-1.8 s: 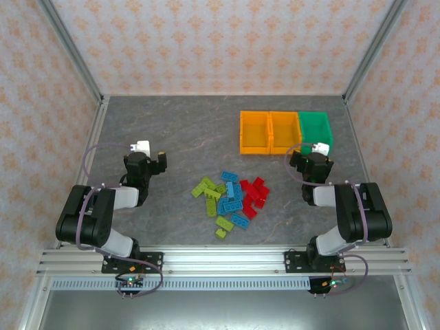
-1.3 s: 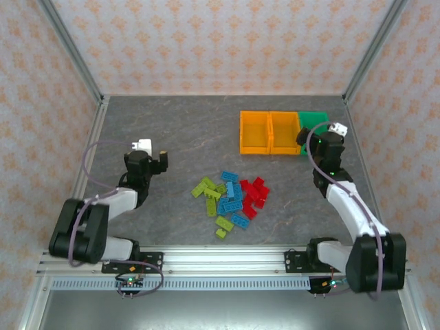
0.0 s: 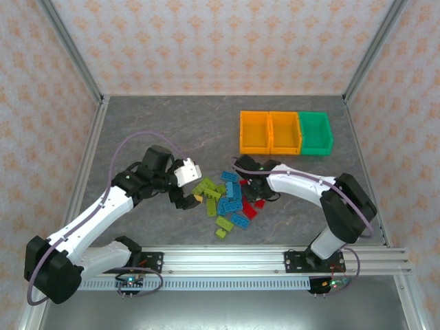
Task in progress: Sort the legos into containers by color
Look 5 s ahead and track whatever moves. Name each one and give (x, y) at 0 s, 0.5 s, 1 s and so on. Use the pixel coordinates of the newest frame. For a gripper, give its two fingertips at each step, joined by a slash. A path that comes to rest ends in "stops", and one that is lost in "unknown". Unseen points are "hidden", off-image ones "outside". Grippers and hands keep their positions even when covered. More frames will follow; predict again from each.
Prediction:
lime green brick: (199, 189) (199, 189) (199, 189) (199, 189) (199, 189) (199, 189) (199, 190) hidden hidden (258, 139) hidden
robot's left gripper: (193, 173)/(201, 198) (193, 172)/(201, 197) (187, 163)/(199, 188) (183, 156)/(201, 170) (186, 174)/(204, 174) (188, 189)/(200, 192) (194, 189)/(206, 194) (195, 190)/(201, 193) (217, 148)/(223, 149) (256, 127)/(264, 129) (242, 125)/(252, 127)
robot's right gripper: (252, 196)/(260, 194) (287, 145)/(293, 146) (312, 131)/(319, 133) (315, 120)/(327, 127) (270, 161)/(284, 166) (265, 176)/(280, 181) (266, 177)/(281, 182) (264, 178)/(278, 184) (272, 169)/(286, 176) (282, 166)/(297, 175) (282, 169)/(296, 178)

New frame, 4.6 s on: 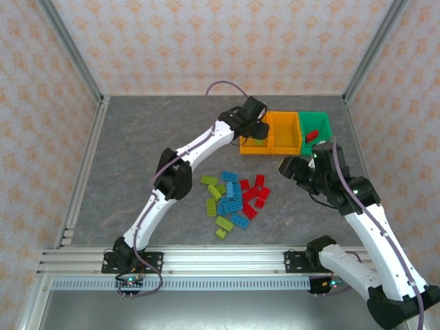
blue brick: (230, 177) (230, 177) (230, 177) (230, 177) (230, 178) (231, 179) (232, 180) (273, 138) (280, 135) stops
robot's left gripper: (254, 129)/(264, 131) (231, 124)/(241, 127) (175, 157)/(186, 166) (171, 158)/(190, 176) (172, 158)/(192, 178) (173, 160)/(193, 180) (176, 162)/(195, 183) (186, 172)/(198, 198) (186, 172)/(198, 198) (187, 172)/(199, 198) (190, 174)/(201, 200)
robot's right gripper: (283, 166)/(298, 175) (278, 170)/(292, 178) (228, 176)/(247, 176) (219, 172)/(241, 170) (224, 172)/(240, 175) (222, 174)/(240, 178) (225, 174)/(239, 179) (267, 131)/(279, 140) (280, 117)/(295, 128) (275, 141)/(295, 150) (254, 179)/(271, 182)

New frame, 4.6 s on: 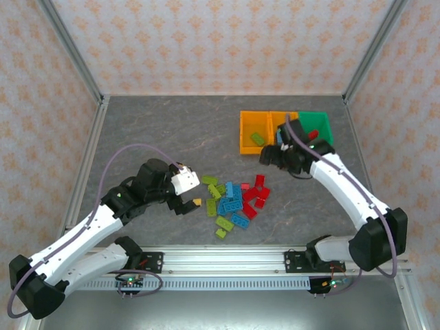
red brick: (259, 181) hidden hidden hidden hidden hidden hidden hidden hidden hidden (311, 142)
robot's left gripper: (188, 173)/(199, 199) (190, 174)/(201, 200) (190, 174)/(201, 200) (189, 173)/(199, 199) (184, 168)/(198, 192) (186, 160)/(206, 161) (201, 180)/(221, 172) (196, 178)/(217, 177) (197, 181)/(211, 181) (201, 177)/(208, 177) (246, 122)/(253, 122)
robot's right gripper: (266, 158)/(286, 164) (253, 179)/(268, 182) (263, 172)/(269, 174) (317, 124)/(322, 128) (312, 127)/(322, 135) (283, 151)/(298, 159) (264, 178)/(283, 184) (264, 180)/(284, 187) (265, 180)/(284, 187) (265, 178)/(284, 186) (274, 170)/(293, 181)

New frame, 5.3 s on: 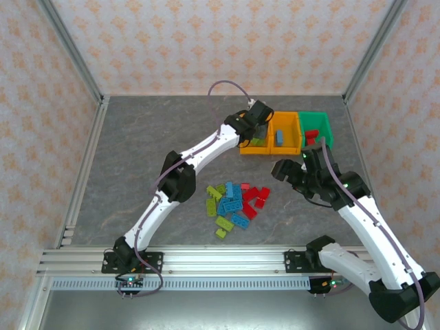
red brick: (264, 193) (264, 193) (264, 193) (286, 169) (308, 144) (317, 135) stops
robot's left gripper: (250, 125)/(261, 127) (223, 124)/(235, 126) (192, 166)/(204, 184) (193, 173)/(203, 200) (194, 172)/(203, 199) (194, 172)/(203, 200) (193, 172)/(203, 199) (192, 171)/(202, 198) (194, 174)/(202, 201) (194, 177)/(200, 205) (194, 177)/(200, 205)
robot's right gripper: (277, 171)/(295, 182) (275, 174)/(293, 185) (260, 183)/(275, 191) (265, 189)/(271, 193) (311, 149)/(315, 154) (314, 128)/(322, 136) (298, 140)/(311, 149) (237, 202)/(255, 202) (228, 206)/(249, 206) (221, 208)/(241, 207) (225, 206)/(234, 206)

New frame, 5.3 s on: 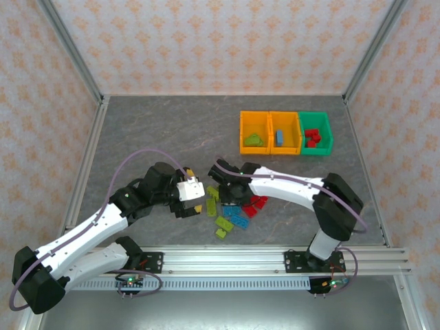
lime green brick: (214, 192) (214, 192) (214, 192) (214, 192) (214, 192) (213, 194) (212, 191) hidden hidden (255, 127) (254, 126)
blue brick: (230, 202) (259, 164) (282, 133) stops
robot's left gripper: (194, 177)/(200, 205) (193, 177)/(200, 204) (189, 172)/(199, 198) (182, 152)/(205, 165) (198, 185)/(215, 179) (205, 191)/(214, 186) (207, 191)/(211, 189) (237, 133)/(242, 132) (254, 115)/(259, 115) (245, 126)/(253, 128) (201, 149)/(211, 158)
robot's right gripper: (227, 201)/(233, 201) (285, 135)/(290, 137) (282, 125)/(293, 130) (282, 129)/(297, 137) (251, 184)/(272, 189) (253, 184)/(276, 190) (253, 188)/(276, 195) (259, 181)/(282, 190) (269, 178)/(291, 189) (269, 180)/(292, 190) (261, 199)/(277, 206)

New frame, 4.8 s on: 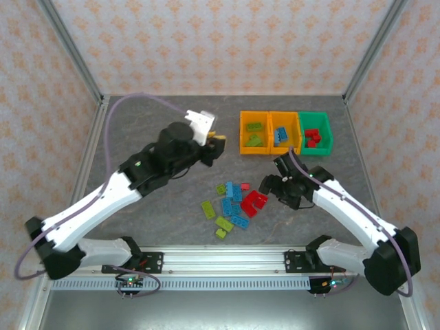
red brick: (261, 201) (263, 203) (266, 204) hidden (313, 135) hidden (309, 137) stops
small lime green brick: (221, 188) (221, 188) (221, 188) (221, 188) (221, 188) (221, 188) (221, 188) (214, 192) (203, 197) (196, 201) (196, 201)
blue brick: (230, 190) (230, 190) (230, 190) (230, 190) (230, 190) (230, 190) (230, 190) (229, 190) (227, 191) (240, 177) (275, 140)
robot's left gripper: (216, 133)/(225, 138) (196, 166)/(205, 179) (196, 159)/(210, 183) (199, 163)/(210, 191) (203, 167)/(211, 195) (204, 167)/(211, 196) (203, 170)/(209, 198) (199, 170)/(206, 199) stops
robot's right gripper: (264, 190)/(284, 200) (257, 200)/(271, 207) (262, 205)/(268, 208) (296, 158)/(301, 163) (313, 128)/(319, 134) (310, 137)/(321, 148) (239, 182)/(254, 184) (227, 181)/(236, 181) (224, 183)/(233, 182) (225, 182)/(230, 182) (267, 135)/(272, 137)

